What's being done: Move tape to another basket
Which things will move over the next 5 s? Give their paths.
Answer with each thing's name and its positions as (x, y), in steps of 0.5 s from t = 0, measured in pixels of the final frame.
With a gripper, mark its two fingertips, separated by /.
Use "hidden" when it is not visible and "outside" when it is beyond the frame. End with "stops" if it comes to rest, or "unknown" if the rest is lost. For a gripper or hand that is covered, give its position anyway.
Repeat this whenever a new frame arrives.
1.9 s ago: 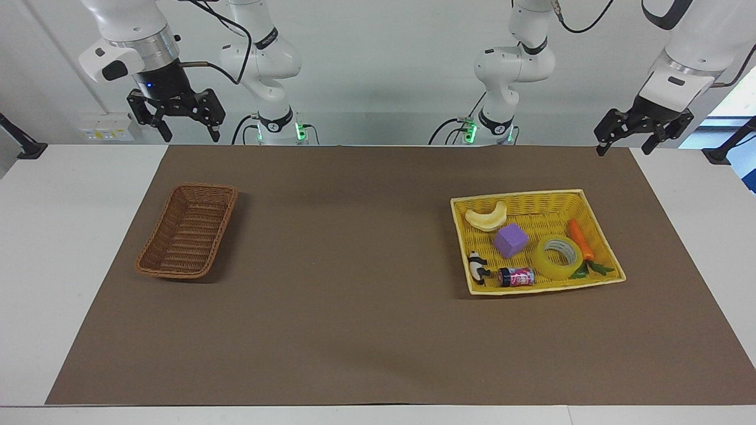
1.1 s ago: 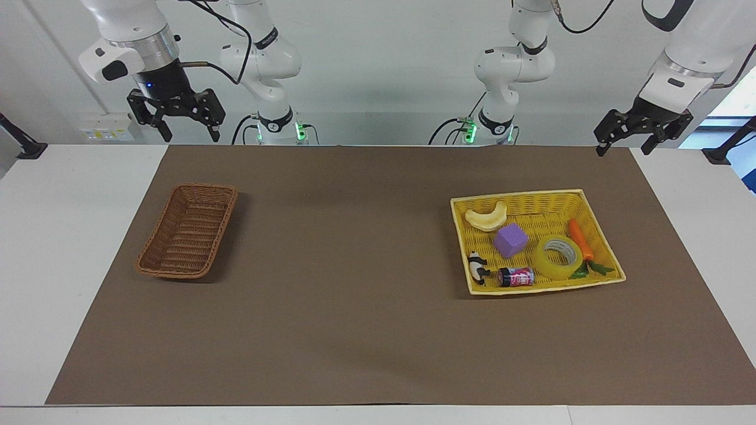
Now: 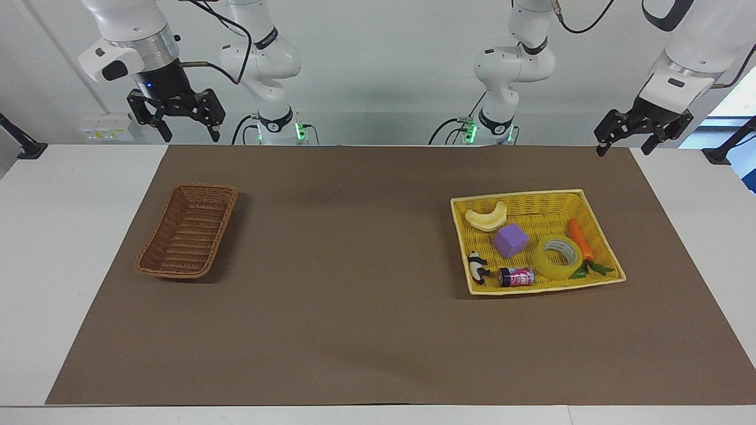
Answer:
yellow tape roll: (556, 256) (556, 256) (556, 256) (556, 256) (556, 256) (556, 256) (557, 253) (558, 253) (572, 247) (587, 228) (587, 202)
robot's left gripper: (602, 153)/(644, 151) (602, 153)/(644, 151) (595, 168)/(636, 165) (573, 204)/(605, 195) (557, 227)/(578, 209) (553, 249)/(566, 230) (561, 246)/(566, 237) (565, 245)/(567, 240) (589, 238)/(592, 233) (597, 218)/(603, 214) (594, 193)/(602, 192)
robot's right gripper: (171, 139)/(215, 139) (171, 139)/(215, 139) (171, 139)/(215, 139) (171, 139)/(215, 139) (171, 139)/(215, 139) (171, 139)/(215, 139) (171, 139)/(215, 139) (171, 139)/(215, 139) (171, 139)/(215, 139) (171, 139)/(216, 139) (189, 149)/(233, 147)

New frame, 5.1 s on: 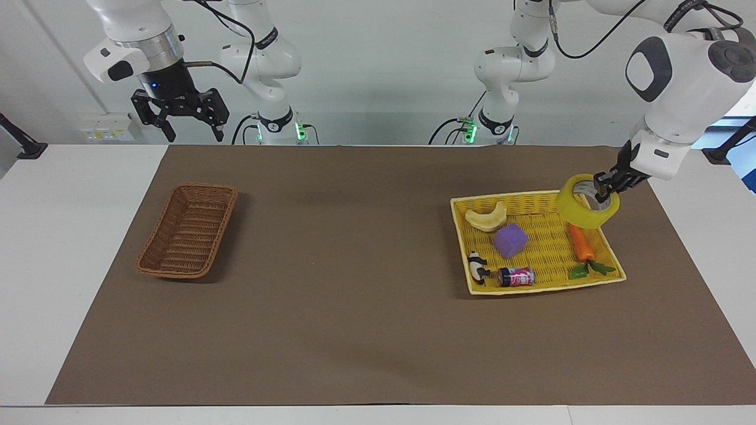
yellow tape roll: (587, 201) (518, 180) (448, 154) (394, 139) (381, 142) (376, 142) (376, 142) (375, 142) (362, 164) (324, 174) (232, 201)
robot's left gripper: (585, 193)/(593, 192) (510, 179)/(519, 180) (442, 153)/(449, 156) (401, 148)/(409, 151) (393, 150)/(401, 153) (388, 149)/(396, 152) (388, 149)/(395, 152) (387, 150)/(394, 152) (378, 142)/(409, 153) (406, 155)/(439, 164) (470, 184)/(505, 189)
robot's right gripper: (200, 158)/(243, 155) (278, 174)/(316, 171) (319, 172)/(349, 175) (326, 175)/(356, 175) (325, 160)/(353, 148) (341, 151)/(367, 138) (349, 149)/(374, 136) (355, 148)/(371, 140) (350, 150)/(365, 145) (313, 163)/(330, 159) (224, 186)/(242, 183)

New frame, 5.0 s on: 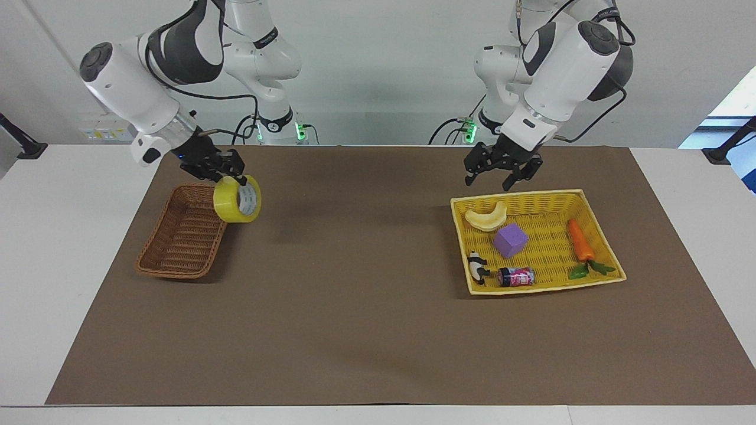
yellow tape roll: (237, 199) (197, 213) (190, 220) (192, 224) (196, 224) stops
robot's left gripper: (465, 182)/(499, 187) (522, 188)/(559, 191) (566, 171)/(606, 174) (567, 171)/(608, 173) (568, 171)/(608, 173) (568, 171)/(608, 173) (568, 171)/(608, 173) (577, 151)/(619, 153) stops
robot's right gripper: (231, 184)/(249, 182) (180, 201)/(197, 198) (177, 210)/(194, 208) (183, 213)/(199, 211) (185, 211)/(202, 209) (168, 212)/(197, 208) (163, 204)/(198, 200) (202, 154)/(241, 157) (182, 113)/(222, 118) (175, 119)/(217, 121) (171, 122)/(213, 124)

